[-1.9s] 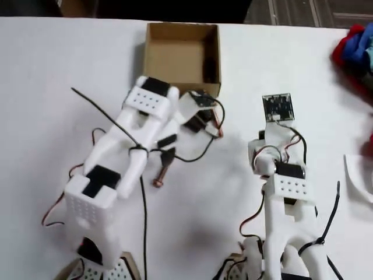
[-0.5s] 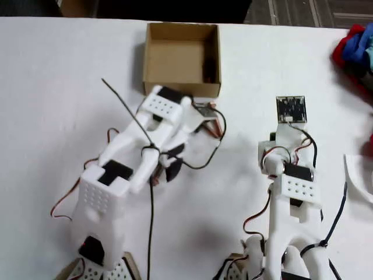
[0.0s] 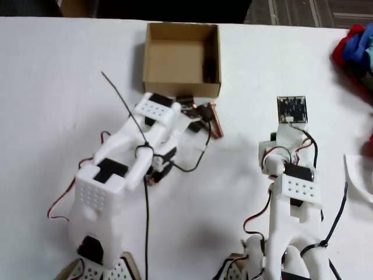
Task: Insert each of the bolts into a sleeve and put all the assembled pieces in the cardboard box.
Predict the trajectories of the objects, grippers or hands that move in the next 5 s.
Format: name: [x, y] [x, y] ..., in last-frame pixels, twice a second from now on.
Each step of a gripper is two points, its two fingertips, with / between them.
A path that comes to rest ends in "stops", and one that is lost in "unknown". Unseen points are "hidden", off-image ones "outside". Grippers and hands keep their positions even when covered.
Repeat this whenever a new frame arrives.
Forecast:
copper bolt: [159, 170] [164, 165] [169, 161] [171, 159] [171, 157] [171, 154] [170, 148] [170, 146] [170, 146] [169, 149] [168, 152]
left gripper: [148, 175]/[156, 182] [151, 168]/[159, 175] [154, 162]/[161, 167] [154, 159]/[161, 167] [153, 158]/[160, 168] [153, 155]/[160, 165] [153, 147]/[160, 153] [155, 145]/[166, 149] [158, 148]/[178, 148] [157, 148]/[177, 150] [157, 148]/[175, 152]

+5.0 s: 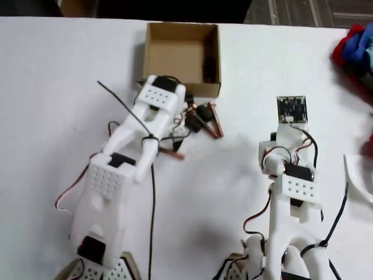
copper bolt: [168, 152] [157, 160] [155, 160] [147, 158] hidden [149, 104] [171, 93] [177, 68] [175, 66] [178, 67] [182, 66]
black sleeve: [273, 140] [273, 140] [273, 140] [273, 140] [273, 140] [265, 141] [236, 135] [197, 123] [195, 124] [194, 116] [195, 110]
left gripper: [157, 148]/[175, 152] [150, 157]/[163, 164] [150, 156]/[170, 162] [144, 147]/[153, 150] [144, 139]/[152, 142] [145, 114]/[155, 118] [166, 93]/[175, 98] [171, 70]/[184, 72] [169, 68]/[182, 71] [172, 68]/[185, 71] [177, 67]/[190, 71]
right gripper: [269, 145]/[280, 145] [269, 145]/[280, 145] [269, 145]/[280, 145] [269, 145]/[280, 145] [269, 145]/[280, 145] [260, 144]/[272, 143] [230, 139]/[242, 135] [189, 124]/[203, 117] [186, 123]/[201, 116] [186, 116]/[201, 111] [188, 111]/[201, 107]

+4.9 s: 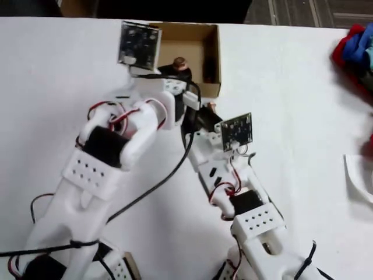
copper bolt: [180, 67] [192, 64] [198, 61] [200, 61] [201, 65] [196, 67] [194, 74] [197, 84] [204, 85] [211, 80] [213, 63]
black sleeve: [195, 110] [195, 110] [195, 110] [195, 110] hidden hidden hidden [199, 102] [205, 97] [211, 88] [213, 68]
left gripper: [174, 68]/[188, 72] [186, 64]/[199, 69] [192, 61]/[204, 67] [193, 61]/[206, 67] [194, 64]/[207, 70] [189, 67]/[202, 72] [187, 75]/[200, 79] [187, 82]/[202, 89] [176, 80]/[194, 88] [157, 78]/[167, 78] [133, 103]/[140, 100]
right gripper: [188, 111]/[201, 107] [188, 111]/[201, 107] [188, 111]/[201, 107] [186, 112]/[199, 107] [178, 116]/[192, 110] [179, 116]/[193, 110] [184, 112]/[198, 106] [193, 104]/[206, 99] [198, 99]/[212, 95] [205, 91]/[218, 87] [207, 70]/[220, 67]

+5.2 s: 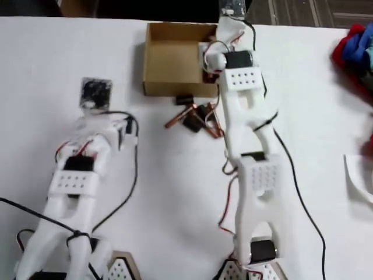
copper bolt: [212, 54] [195, 60] [195, 61] [196, 69] [198, 71] stops
black sleeve: [212, 56] [194, 56] [194, 57] [195, 65] [197, 67] [199, 70] stops
right gripper: [206, 57]/[220, 55] [189, 60]/[202, 57] [189, 61]/[202, 58] [190, 67]/[204, 64] [194, 66]/[211, 64] [199, 66]/[218, 63] [195, 84]/[213, 85] [191, 102]/[208, 107] [188, 120]/[203, 129] [187, 119]/[199, 129] [185, 121]/[197, 129]

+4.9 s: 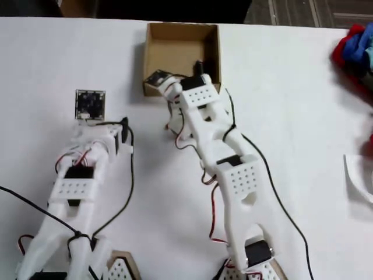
copper bolt: [181, 116] [181, 116] [181, 116] [181, 116] [181, 116] [181, 116] hidden hidden [157, 149] [157, 145] hidden
left gripper: [120, 122]/[126, 118] [120, 122]/[126, 118] [138, 123]/[144, 122] [155, 124]/[163, 126] [171, 121]/[178, 127] [174, 121]/[181, 127] [173, 117]/[180, 123] [161, 133]/[171, 141] [150, 149]/[161, 160] [153, 144]/[160, 149] [151, 123]/[159, 128]
right gripper: [185, 121]/[196, 129] [186, 120]/[197, 128] [211, 131]/[222, 136] [236, 143]/[248, 144] [255, 153]/[267, 152] [243, 157]/[255, 155] stops

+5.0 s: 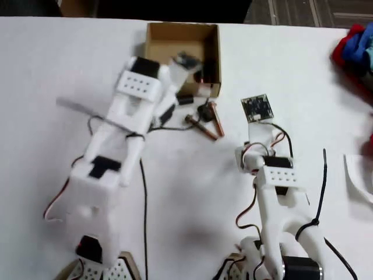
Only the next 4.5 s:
copper bolt: hidden hidden [162, 64] [178, 61] [180, 62] [182, 62] [181, 65] hidden [179, 86] hidden
black sleeve: [248, 148] [247, 145] [205, 113] [194, 114] [186, 111] [186, 111] [185, 111] [186, 108] [195, 101] [195, 101]
left gripper: [151, 123]/[159, 128] [164, 109]/[173, 115] [155, 64]/[169, 68] [171, 62]/[185, 65] [173, 63]/[187, 67] [176, 65]/[189, 67] [176, 68]/[188, 71] [177, 80]/[189, 82] [175, 85]/[188, 87] [176, 75]/[192, 85]
right gripper: [242, 154]/[255, 152] [240, 148]/[254, 146] [199, 114]/[213, 111] [186, 118]/[201, 111] [179, 114]/[194, 108] [179, 114]/[193, 108] [178, 114]/[192, 108] [179, 111]/[193, 105] [188, 104]/[202, 99] [188, 103]/[202, 98]

